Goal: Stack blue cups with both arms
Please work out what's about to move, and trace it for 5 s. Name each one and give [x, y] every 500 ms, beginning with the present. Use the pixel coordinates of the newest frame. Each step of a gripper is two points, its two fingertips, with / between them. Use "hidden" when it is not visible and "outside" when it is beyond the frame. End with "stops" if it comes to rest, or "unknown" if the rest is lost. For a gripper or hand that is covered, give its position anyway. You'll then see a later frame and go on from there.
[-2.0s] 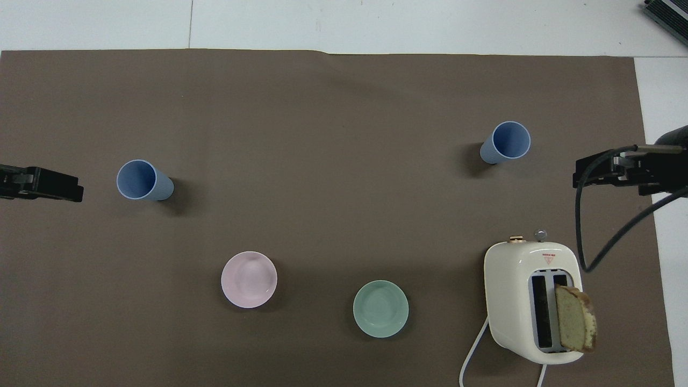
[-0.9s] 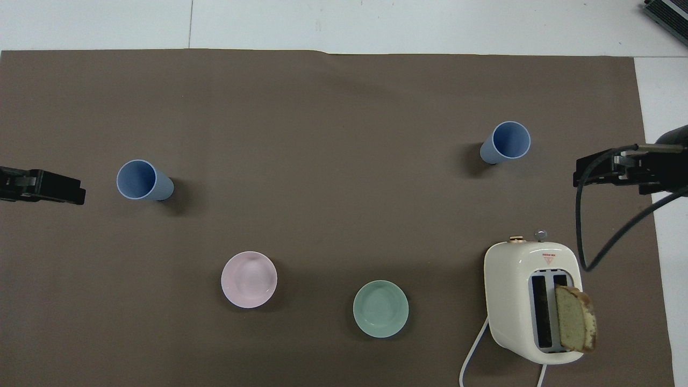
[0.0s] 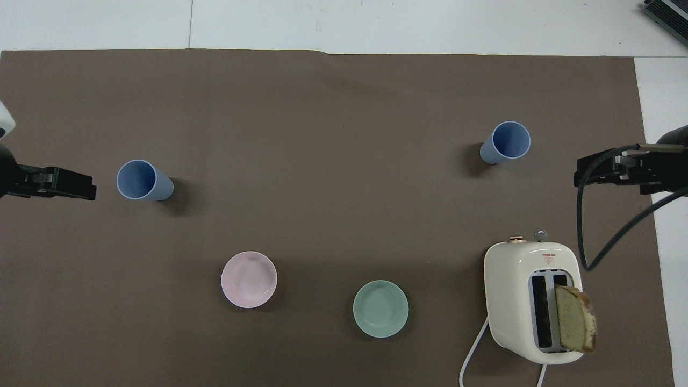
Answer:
blue cup: [144, 181] [144, 181] [144, 181] [144, 181] [144, 181] [139, 171] [164, 146] [205, 149] [302, 177] [315, 182] [317, 184]
robot's left gripper: [101, 185]/[42, 184] [91, 163]/[40, 168] [126, 167]/[83, 176] [139, 175]/[98, 184] [136, 181]/[115, 186] [114, 168]/[113, 168] [145, 152]/[143, 153] [245, 170]/[244, 171] [290, 183]/[289, 184] [304, 189]/[303, 190] [302, 190]/[301, 191]

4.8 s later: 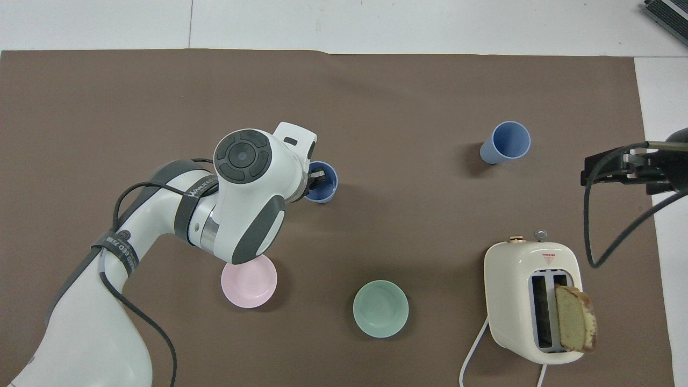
blue cup: [505, 143] [505, 143] [505, 143] [505, 143] [505, 143] [505, 143] [505, 143] [505, 143] [509, 139] [489, 140] [431, 153]
robot's left gripper: [303, 189]/[301, 190] [308, 186]/[291, 193] [300, 165]/[261, 183] [220, 161]/[171, 173] [160, 179]/[103, 180] [104, 181]/[42, 182] [73, 182]/[11, 181] [77, 184]/[15, 180] [48, 192]/outside stops
robot's right gripper: [648, 187]/[586, 179] [648, 187]/[586, 179] [643, 177]/[582, 170] [620, 137]/[564, 132] [580, 119]/[533, 115] [554, 125]/[513, 122] [549, 139]/[512, 137] [534, 142]/[521, 142] [538, 127]/[536, 127] [508, 135]/[506, 135] [437, 160]/[434, 160]

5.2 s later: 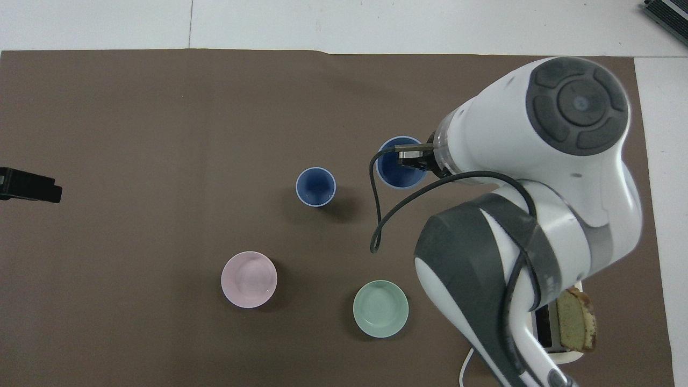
blue cup: [401, 162] [326, 174] [311, 175] [308, 180] [307, 182] [310, 184] stops
robot's right gripper: [408, 170]/[405, 170] [357, 174]/[355, 174] [336, 176]/[334, 176] [331, 178]/[329, 178] [339, 179]/[337, 179] [340, 183]/[336, 183] [348, 182]/[326, 182] [433, 167]/[382, 160] [528, 183]/[472, 173] [598, 188]/[538, 178] [632, 189]/[568, 180]

